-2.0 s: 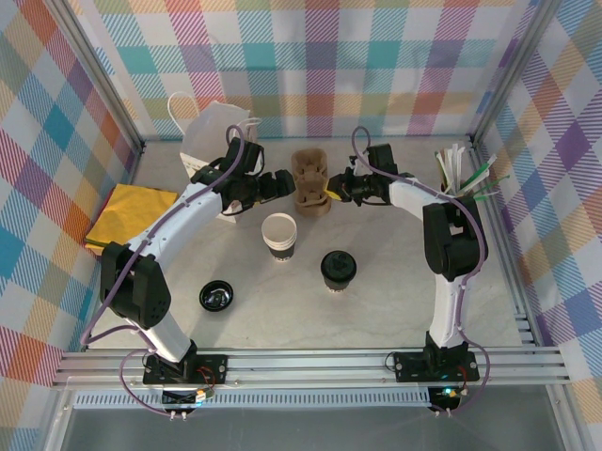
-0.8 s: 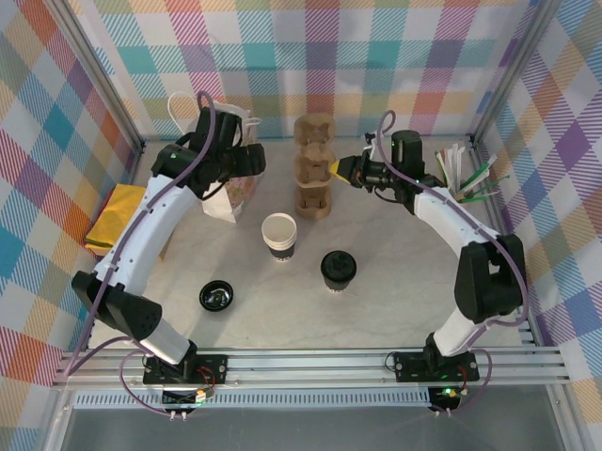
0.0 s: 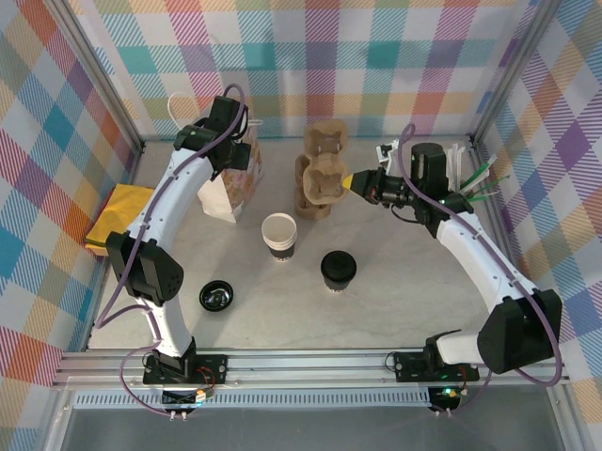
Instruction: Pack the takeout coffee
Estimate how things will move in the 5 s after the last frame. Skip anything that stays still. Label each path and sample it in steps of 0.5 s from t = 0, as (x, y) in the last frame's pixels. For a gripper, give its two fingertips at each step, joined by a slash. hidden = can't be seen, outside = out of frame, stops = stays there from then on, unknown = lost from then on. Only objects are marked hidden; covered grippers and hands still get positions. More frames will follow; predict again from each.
white paper bag: (222, 162) (222, 164) (223, 176) (224, 181) (224, 181) (224, 185) (221, 201) (220, 210) stops
brown pulp cup carrier: (325, 163) (327, 166) (328, 168) (329, 170) (329, 170) (329, 170) (329, 170) (328, 170) (320, 169) (310, 165) (307, 164)
robot's left gripper: (223, 153)/(239, 156) (229, 160)/(234, 161) (233, 171)/(237, 171) (231, 184)/(235, 184) (229, 166)/(248, 167) (244, 175)/(245, 175) (236, 195)/(236, 195) (238, 206)/(241, 206) (239, 180)/(257, 176) (294, 173)/(313, 172) (292, 167)/(310, 166)
robot's right gripper: (346, 183)/(346, 183) (347, 187)/(347, 187) (347, 190)/(347, 190) (348, 191)/(348, 191) (348, 191)/(348, 191) (349, 192)/(349, 192) (349, 191)/(349, 191) (348, 192)/(348, 192) (342, 193)/(342, 194) (329, 188)/(329, 188) (328, 189)/(328, 189)

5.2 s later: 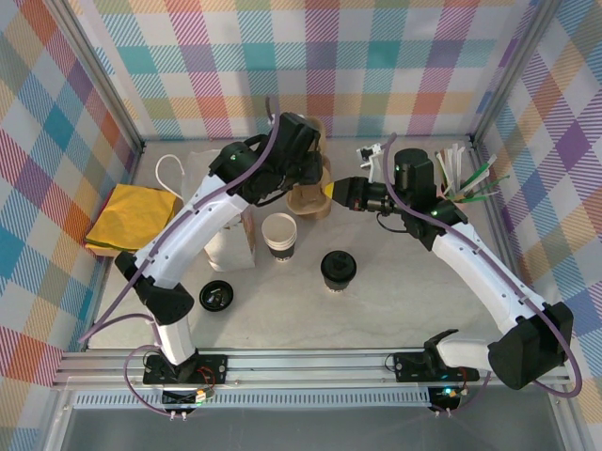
brown pulp cup carrier: (307, 164) (307, 165) (307, 165) (307, 165) (307, 165) (305, 165) (287, 159) (236, 150) (209, 163) (207, 171) (212, 185)
robot's left gripper: (295, 166)/(313, 165) (295, 169)/(313, 168) (296, 169)/(313, 167) (295, 169)/(313, 167) (299, 169)/(311, 168) (298, 169)/(310, 167) (284, 161)/(296, 159) (219, 154)/(233, 152) (196, 169)/(209, 167) (200, 177)/(212, 175) (206, 194)/(217, 192)
robot's right gripper: (326, 190)/(327, 191) (327, 191)/(327, 191) (327, 191)/(327, 191) (326, 191)/(327, 191) (326, 192)/(327, 192) (324, 191)/(334, 191) (328, 190)/(349, 191) (328, 193)/(350, 194) (326, 194)/(348, 197) (325, 200)/(345, 202) (323, 204)/(343, 204)

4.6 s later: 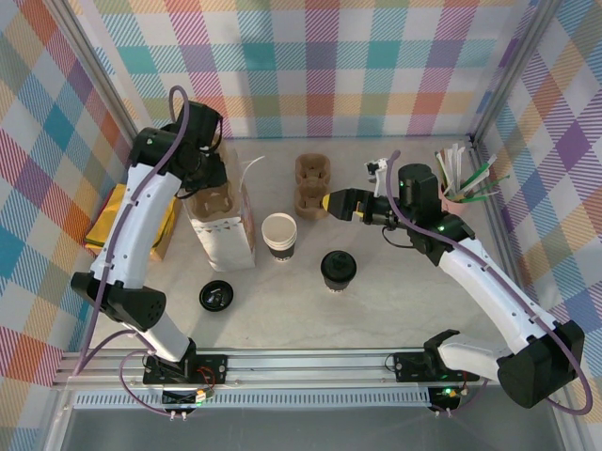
white paper bag: (220, 210) (219, 212) (222, 210) (222, 210) (222, 210) (222, 211) (221, 216) (221, 220) stops
brown pulp cup carrier: (208, 175) (213, 188) (214, 185) (214, 186) (215, 186) (215, 188) (213, 194) (214, 201) (215, 204) (217, 209) (218, 213)
robot's left gripper: (201, 180)/(213, 178) (207, 194)/(218, 192) (208, 186)/(219, 184) (208, 183)/(219, 181) (210, 194)/(220, 193) (211, 194)/(221, 193) (208, 196)/(218, 194) (212, 212)/(221, 210) (213, 213)/(222, 212) (215, 221)/(224, 219) (218, 228)/(226, 226)

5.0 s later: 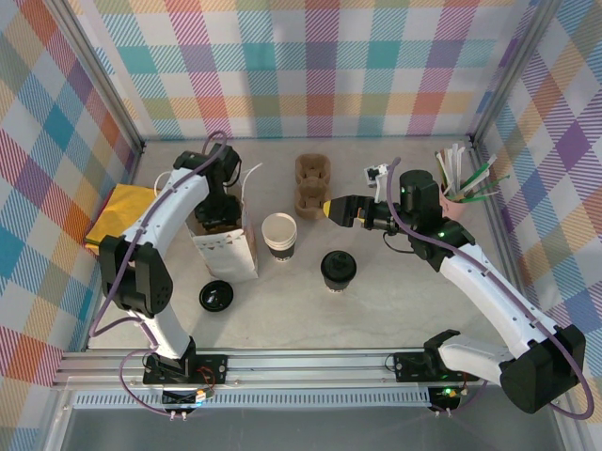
brown pulp cup carrier: (218, 213) (220, 218) (223, 223) (225, 228) (226, 232) (227, 233) (228, 235) stops
robot's left gripper: (218, 228)/(226, 226) (220, 236)/(228, 235) (221, 241)/(229, 240) (221, 245)/(229, 243) (222, 247)/(230, 245) (222, 251)/(230, 250) stops

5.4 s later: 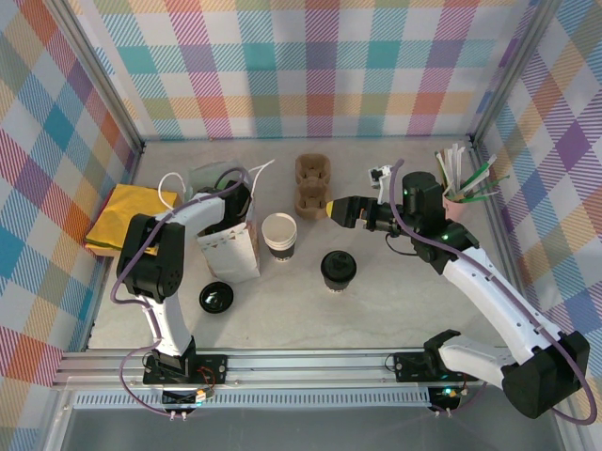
robot's left gripper: (222, 255)/(233, 253) (219, 255)/(234, 252) (213, 254)/(234, 250) (211, 253)/(236, 249) (209, 253)/(236, 248) (208, 253)/(236, 247) (207, 253)/(237, 247) (207, 252)/(237, 246) (206, 250)/(237, 244) (203, 242)/(235, 235) (197, 233)/(230, 225)

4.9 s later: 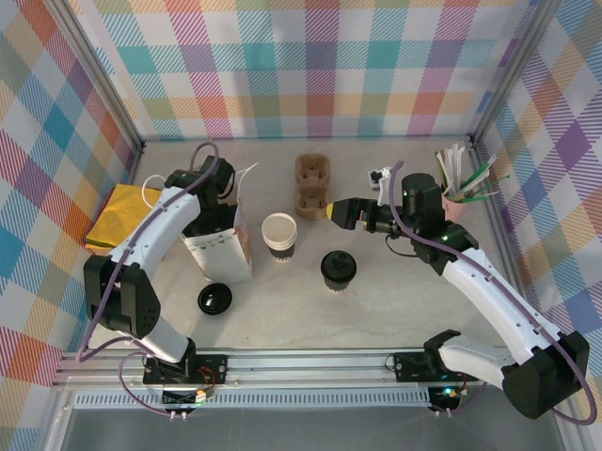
robot's left gripper: (198, 235)/(231, 228) (194, 230)/(227, 221) (189, 225)/(223, 216) (187, 223)/(222, 213) (183, 219)/(219, 209) (178, 212)/(214, 199) (165, 203)/(204, 186) (138, 218)/(180, 200) (135, 238)/(175, 223) stops
robot's right gripper: (328, 210)/(349, 210) (328, 210)/(348, 210) (328, 210)/(348, 211) (327, 210)/(347, 210) (327, 210)/(347, 211) (327, 210)/(347, 211) (324, 211)/(344, 213) (296, 214)/(320, 212) (278, 225)/(306, 220) (281, 245)/(308, 237) (281, 260)/(299, 254)

